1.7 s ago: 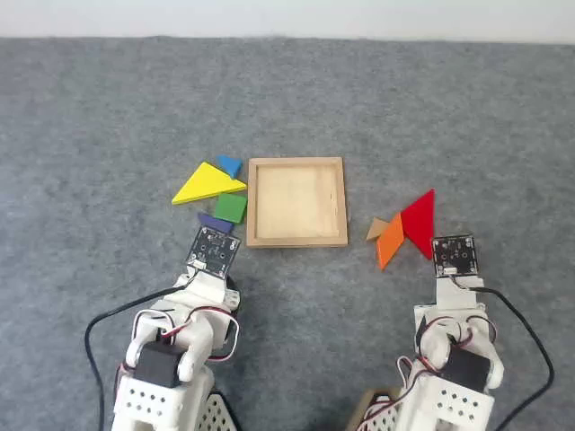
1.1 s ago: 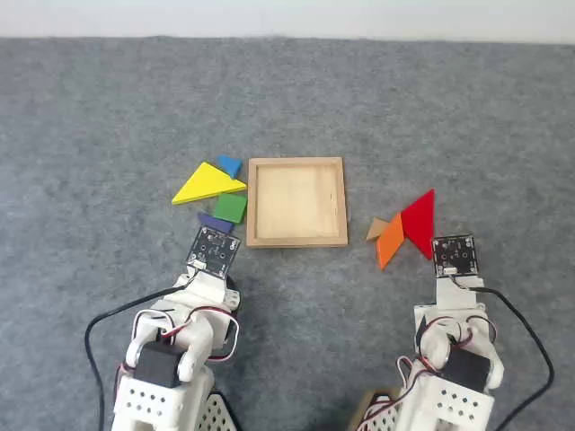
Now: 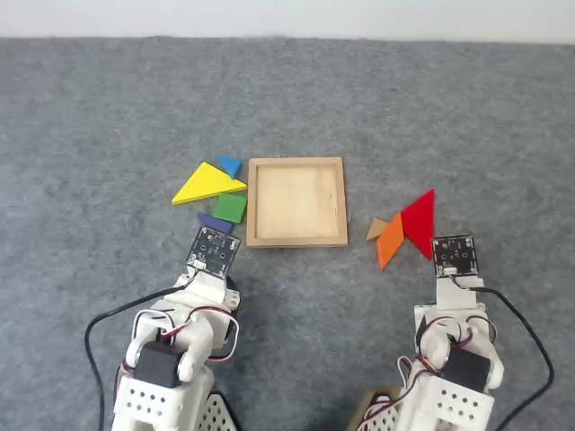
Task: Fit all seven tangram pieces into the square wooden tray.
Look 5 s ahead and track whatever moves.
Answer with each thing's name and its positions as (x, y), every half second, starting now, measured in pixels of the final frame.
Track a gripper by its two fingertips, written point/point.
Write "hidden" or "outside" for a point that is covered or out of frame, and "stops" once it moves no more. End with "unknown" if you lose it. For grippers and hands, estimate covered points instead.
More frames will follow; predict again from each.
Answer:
orange parallelogram: (390, 241) (390, 241) hidden hidden hidden hidden hidden (382, 262) stops
left gripper: (211, 280)/(219, 283) (211, 280)/(219, 283) (211, 280)/(219, 283) (211, 280)/(219, 283) (211, 280)/(219, 283) (204, 278)/(213, 280) (193, 274)/(202, 276) (182, 270)/(191, 272) (180, 262)/(190, 264) (181, 253)/(191, 255) (182, 244)/(192, 246)
right gripper: (437, 292)/(446, 292) (437, 292)/(446, 292) (430, 280)/(439, 280) (419, 260)/(429, 260) (409, 240)/(418, 240) (400, 234)/(411, 233) (394, 237)/(405, 235) (388, 240)/(399, 237) (389, 233)/(403, 230) (392, 223)/(410, 222) (395, 214)/(416, 214)

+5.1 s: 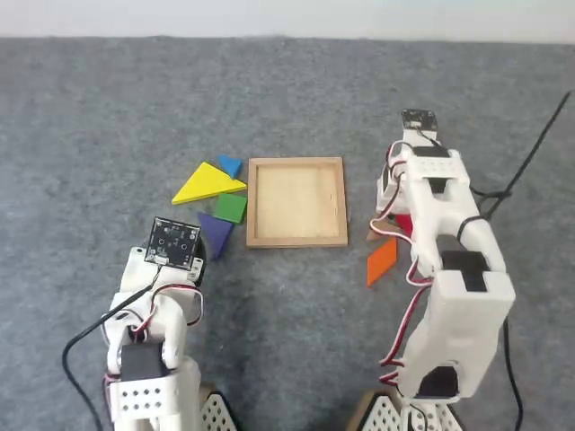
red large triangle: (417, 222) (417, 225) (417, 228) (415, 231) (416, 235) (416, 235) (420, 233) (424, 224) (426, 219) hidden hidden
tan small triangle: (380, 231) (379, 232) (377, 233) (374, 235) (367, 238) stops
right gripper: (394, 214)/(417, 214) (397, 214)/(425, 216) (398, 217)/(431, 220) (389, 235)/(426, 228) (386, 246)/(427, 233) (386, 246)/(427, 233) (392, 242)/(430, 231) (396, 231)/(433, 219) (374, 213)/(403, 196) (326, 194)/(342, 170) (304, 191)/(312, 163)

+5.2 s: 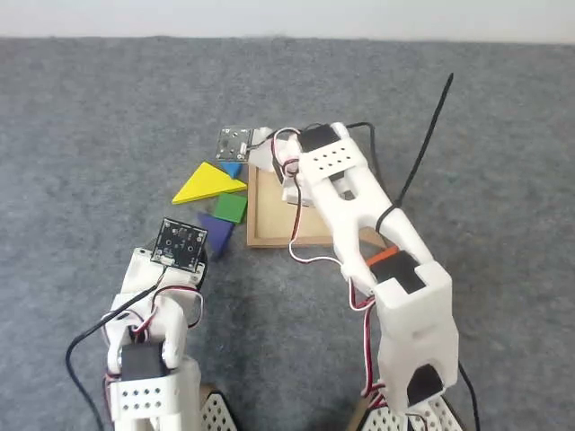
left gripper: (186, 244)/(196, 247) (186, 244)/(196, 247) (186, 244)/(196, 247) (186, 244)/(196, 247) (186, 244)/(196, 247) (184, 241)/(196, 243) (182, 236)/(197, 238) (178, 228)/(200, 229) (167, 203)/(212, 205) (162, 193)/(217, 191) (167, 214)/(214, 196)
right gripper: (297, 190)/(304, 162) (297, 182)/(318, 161) (291, 186)/(309, 163) (292, 187)/(312, 164) (294, 188)/(315, 166) (308, 187)/(331, 166) (325, 184)/(350, 165) (343, 190)/(368, 173) (359, 229)/(384, 213) (362, 237)/(387, 221) (362, 237)/(387, 221)

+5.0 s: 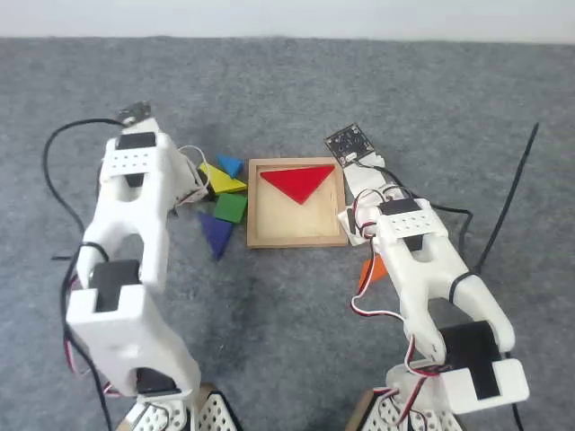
yellow large triangle: (208, 184) (208, 184) (208, 183) (208, 176) (212, 162) (212, 162) (212, 162) (210, 164) stops
blue small triangle: (231, 165) (231, 165) (231, 165) (232, 164) (237, 165) (237, 165) (237, 165) (235, 175) (235, 177) (234, 179) hidden
left gripper: (167, 214)/(214, 196) (160, 211)/(198, 186) (171, 224)/(195, 216) (163, 198)/(181, 191) (163, 160)/(176, 153) (180, 133)/(193, 126) (204, 150)/(217, 143) (214, 164)/(227, 159) (213, 166)/(227, 162) (212, 167)/(226, 164) (221, 166)/(235, 166)

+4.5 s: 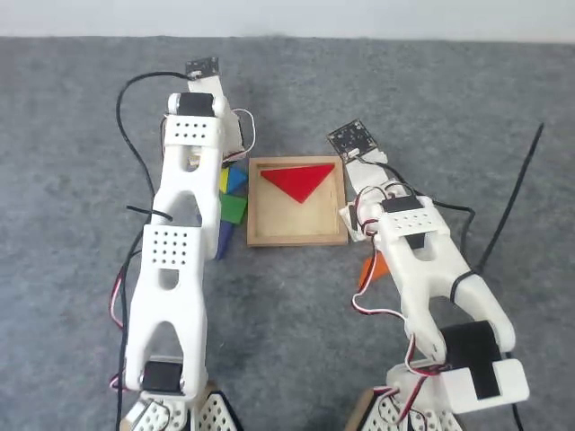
yellow large triangle: (209, 165) (209, 165) (209, 165) (207, 166) (200, 168) hidden hidden (194, 179) (194, 181) (189, 188) (184, 196)
blue small triangle: (234, 179) hidden hidden hidden (235, 191) (233, 215) (231, 223) stops
green square: (230, 209) (229, 211) (229, 213) (228, 216) (228, 223) (227, 235) (226, 242) stops
purple medium triangle: (217, 233) hidden hidden hidden (220, 251) (215, 264) (214, 270) stops
left gripper: (212, 167)/(226, 164) (221, 166)/(235, 166) (230, 166)/(243, 167) (234, 166)/(247, 169) (221, 177)/(234, 179) (208, 202)/(221, 206) (190, 200)/(203, 203) (195, 158)/(208, 159) (204, 158)/(216, 158) (202, 178)/(216, 180) (200, 198)/(215, 201)

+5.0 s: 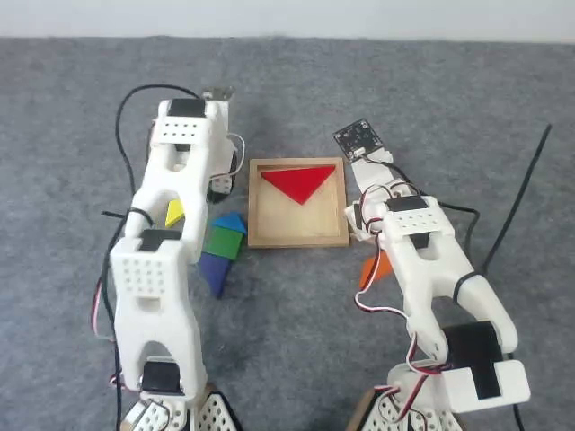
yellow large triangle: (184, 196) (184, 196) (184, 197) (184, 197) (184, 196) (185, 194) (185, 192) (183, 195) (180, 198) (173, 207) (164, 223)
left gripper: (200, 198)/(215, 201) (185, 198)/(218, 197) (170, 197)/(222, 192) (166, 189)/(220, 186) (165, 184)/(217, 184) (165, 181)/(212, 184) (164, 178)/(208, 184) (165, 176)/(201, 185) (166, 175)/(195, 185) (164, 180)/(185, 191) (141, 177)/(160, 186)

